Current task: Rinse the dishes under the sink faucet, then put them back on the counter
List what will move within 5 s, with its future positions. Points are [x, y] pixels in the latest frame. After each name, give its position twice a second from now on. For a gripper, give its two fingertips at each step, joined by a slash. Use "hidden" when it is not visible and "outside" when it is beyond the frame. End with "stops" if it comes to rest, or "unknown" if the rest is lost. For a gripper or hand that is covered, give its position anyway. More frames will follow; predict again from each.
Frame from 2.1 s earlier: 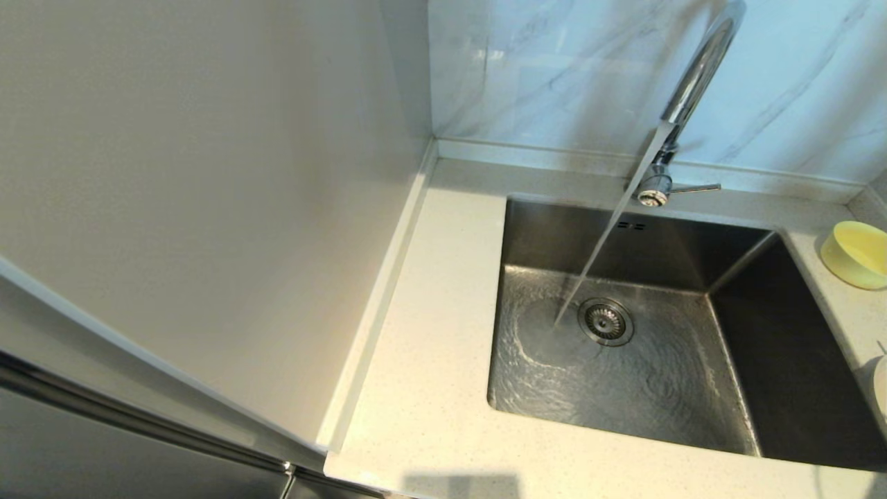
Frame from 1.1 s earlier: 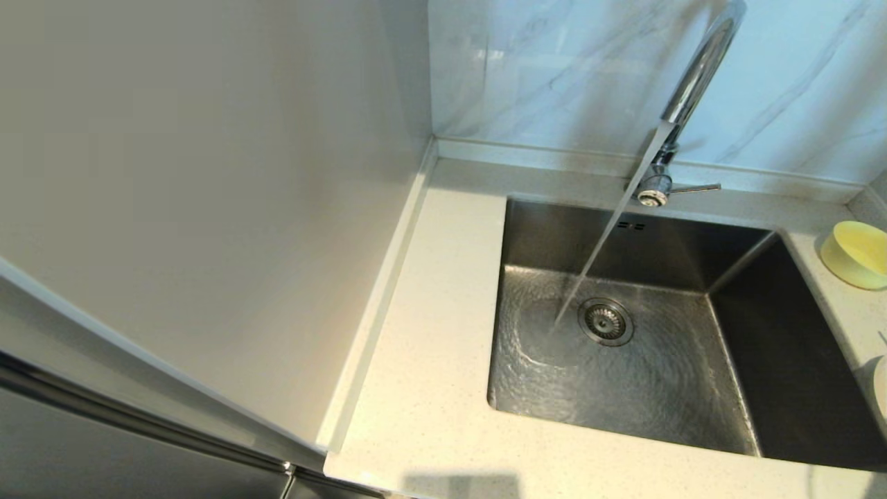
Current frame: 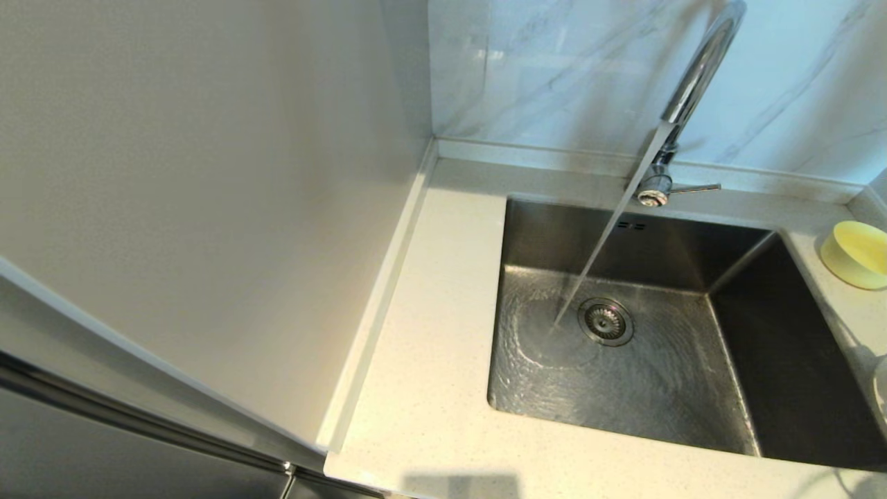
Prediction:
wooden chopstick: hidden hidden [765, 279] [738, 279] [702, 277] [683, 276] [671, 274] [663, 268] [660, 262] [662, 259] [679, 266]
robot's right gripper: outside [874, 329]/[878, 328] [795, 307]/[799, 305] [737, 298]/[741, 296] [700, 300]/[704, 298] [687, 298]/[690, 295] [675, 295]/[678, 293] [666, 293]/[670, 291] [662, 283]/[666, 281] [661, 281]/[664, 279] [674, 284]/[678, 282]

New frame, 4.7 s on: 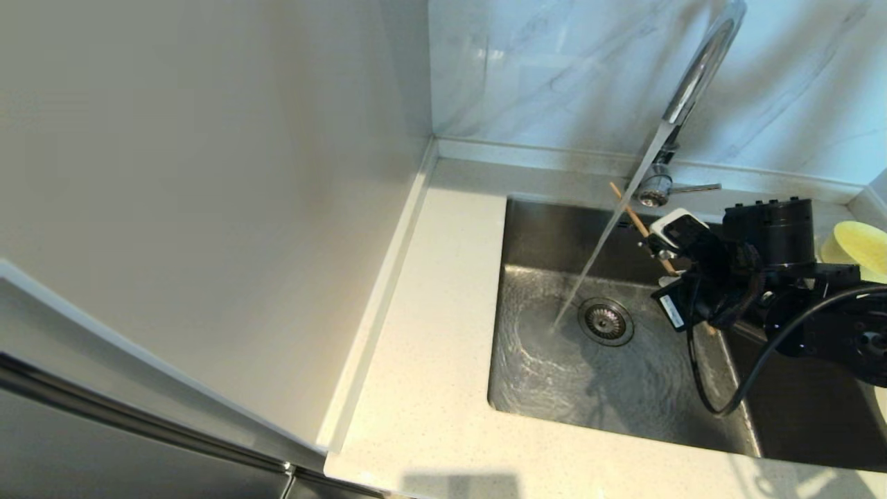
wooden chopstick: [663, 258] [694, 273] [726, 288] [757, 302] [782, 303] [799, 284] [814, 251] [840, 230] [866, 216] [880, 205] [881, 204]
robot's right gripper: [667, 279]/[670, 277] [682, 293]/[685, 291] [697, 302]/[701, 300] [762, 323]/[766, 322] [798, 346]/[802, 344] [807, 340]/[812, 337] [823, 285]/[828, 283] [855, 269]/[859, 267] [874, 254]/[879, 253] outside outside

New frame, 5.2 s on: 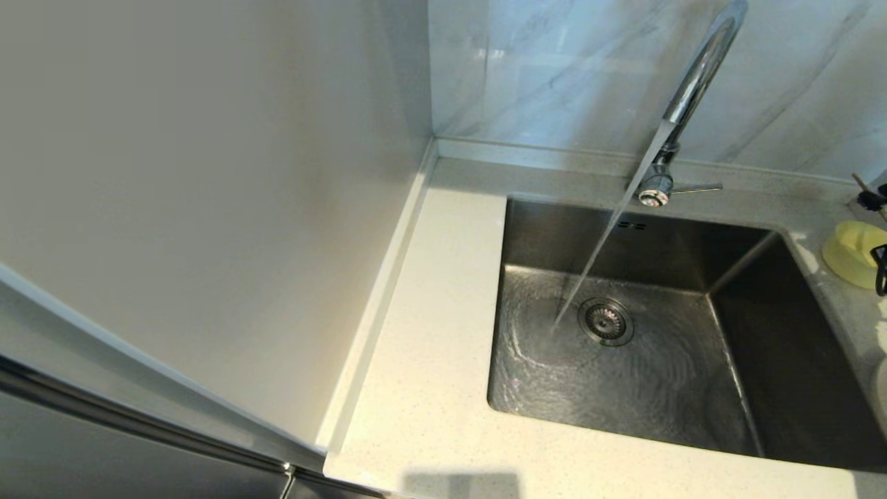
wooden chopstick: [880, 207] [879, 218] [877, 230] hidden hidden hidden hidden hidden hidden hidden hidden
robot's right gripper: outside outside outside [879, 273]/outside [884, 265]/outside outside outside outside outside outside outside

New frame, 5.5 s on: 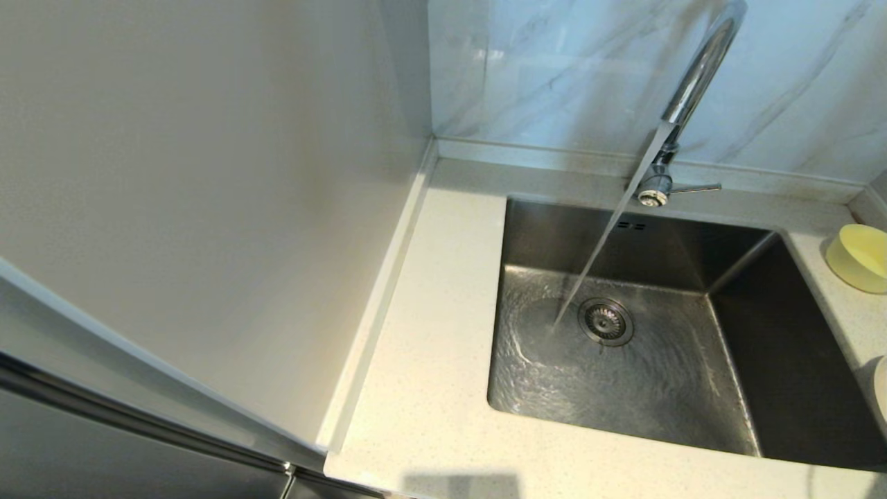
wooden chopstick: hidden hidden hidden hidden hidden hidden hidden hidden [815, 297] [780, 290] [734, 281]
robot's right gripper: outside outside outside outside outside outside outside outside [831, 301]/[835, 300] [768, 289]/[772, 287] [731, 288]/[734, 286]

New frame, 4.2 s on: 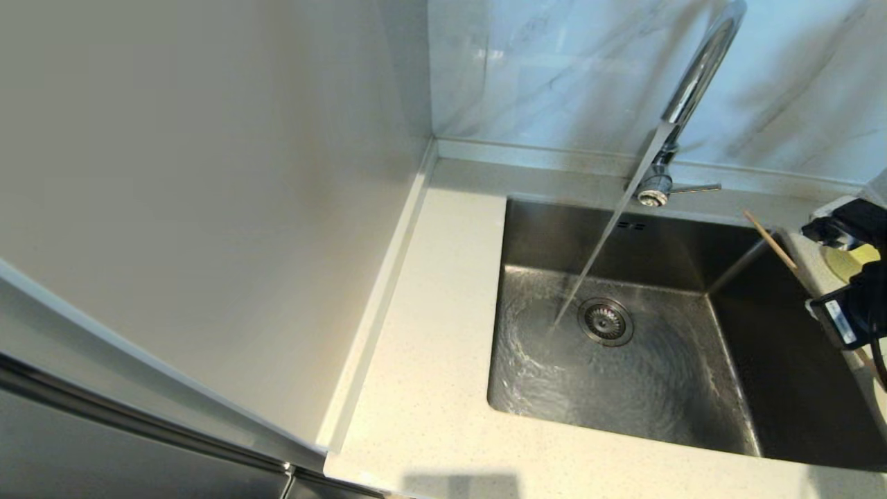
wooden chopstick: [815, 297] [756, 286] [719, 277] [694, 274] [681, 270] [674, 268] [667, 265] [656, 256] [650, 252] [700, 290] [787, 302]
robot's right gripper: [813, 304]/[817, 302] [750, 288]/[753, 286] [716, 280]/[719, 279] [689, 276]/[692, 274] [678, 274]/[681, 273] [671, 271]/[674, 270] [665, 271]/[668, 269] [654, 259]/[657, 258] [647, 251]/[650, 250] [689, 291]/[692, 289] [786, 312]/[790, 311]

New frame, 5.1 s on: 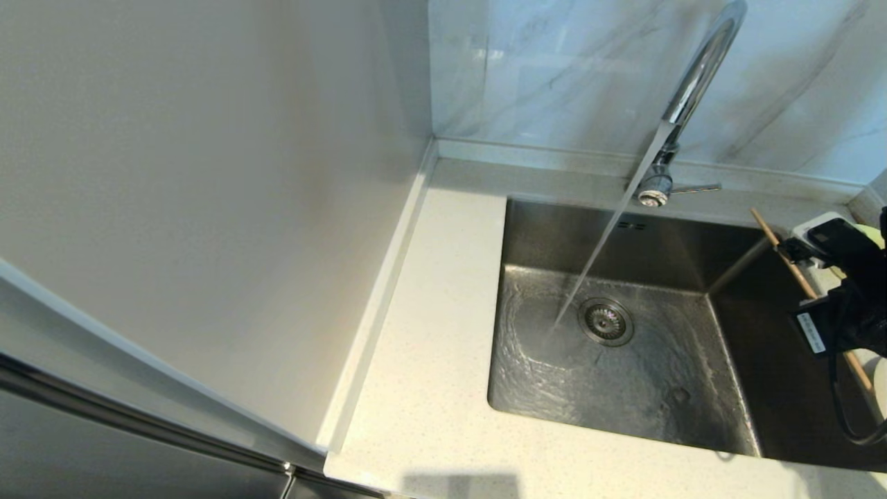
wooden chopstick: [812, 299] [821, 296] [832, 234] [829, 275] [864, 211] [870, 212] [876, 213] [879, 215] [877, 222] [878, 222] [879, 237]
robot's right gripper: [806, 304]/[810, 303] [819, 288]/[824, 287] [833, 224]/[838, 223] [821, 285]/[825, 284] [869, 221]/[873, 220] outside outside outside outside [874, 262]/outside [875, 255]/outside

